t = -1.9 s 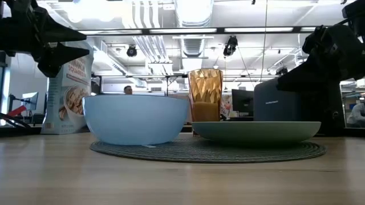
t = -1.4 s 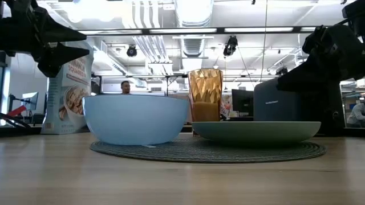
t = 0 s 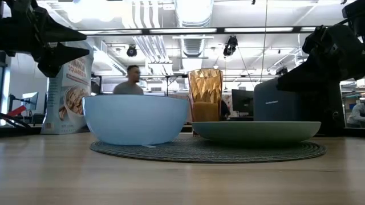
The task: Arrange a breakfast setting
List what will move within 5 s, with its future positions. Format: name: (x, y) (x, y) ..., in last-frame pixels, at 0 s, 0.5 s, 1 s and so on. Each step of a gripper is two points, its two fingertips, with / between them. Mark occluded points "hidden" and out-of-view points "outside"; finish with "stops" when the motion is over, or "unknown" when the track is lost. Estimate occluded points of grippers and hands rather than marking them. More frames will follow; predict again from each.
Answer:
robot's left gripper: (89, 52)/(87, 40) (89, 52)/(87, 40) (89, 52)/(87, 41) (89, 52)/(87, 41) (89, 51)/(86, 39) (89, 27)/(86, 12) (98, 15)/(103, 6) (94, 41)/(104, 30) (79, 65)/(93, 51) (53, 67)/(72, 60) (44, 71)/(66, 71)

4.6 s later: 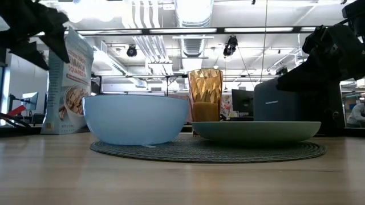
cinnamon squares cereal bag: (68, 84) (68, 84) (68, 84) (69, 84) (70, 84) (70, 84) (67, 84) (66, 83) (74, 78) (91, 62) (98, 45)
robot's left gripper: (48, 69)/(67, 64) (43, 71)/(66, 72) (38, 74)/(64, 80) (44, 77)/(68, 86) (47, 93)/(72, 97) (50, 91)/(75, 93) (51, 85)/(73, 87) (50, 89)/(68, 89) (69, 81)/(77, 82) (87, 55)/(95, 57) (97, 39)/(102, 40)

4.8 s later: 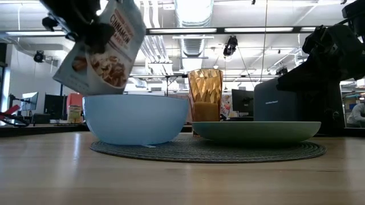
cinnamon squares cereal bag: (103, 50) (91, 37) (68, 23) (51, 17) (35, 20) (57, 16) (76, 6) (81, 9) (81, 11) (80, 11) (76, 18)
robot's left gripper: (96, 48)/(102, 50) (86, 29)/(90, 28) (59, 2)/outside outside outside outside outside outside outside outside outside

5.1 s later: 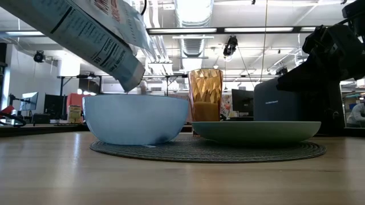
cinnamon squares cereal bag: (75, 20) (76, 20) (77, 20) (80, 21) (79, 23) (74, 26) (69, 31) (67, 33) (66, 33) (74, 25) (72, 24)

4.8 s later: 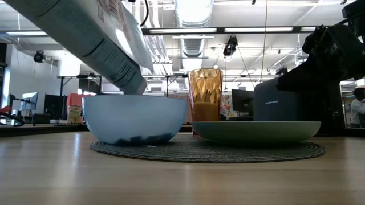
cinnamon squares cereal bag: (74, 24) (68, 24) (75, 19) (73, 18) (68, 20) (68, 20) (68, 20) (71, 25) (71, 32) (62, 54) (54, 74)
robot's left gripper: outside outside outside outside outside outside outside outside outside (63, 16)/(64, 13) (44, 47)/(45, 45)

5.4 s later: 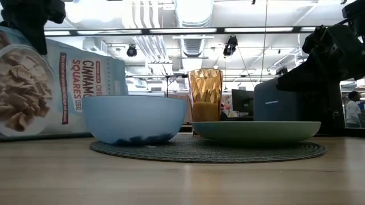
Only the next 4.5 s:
cinnamon squares cereal bag: (50, 88) (46, 89) (43, 89) (45, 77) (47, 51) (46, 24) (44, 20) (64, 18) (81, 20) (88, 20)
robot's left gripper: (42, 59)/(43, 57) (41, 61)/(43, 57) (25, 72)/(29, 66) (29, 69)/(30, 68) (35, 35)/(36, 33) outside outside outside outside outside

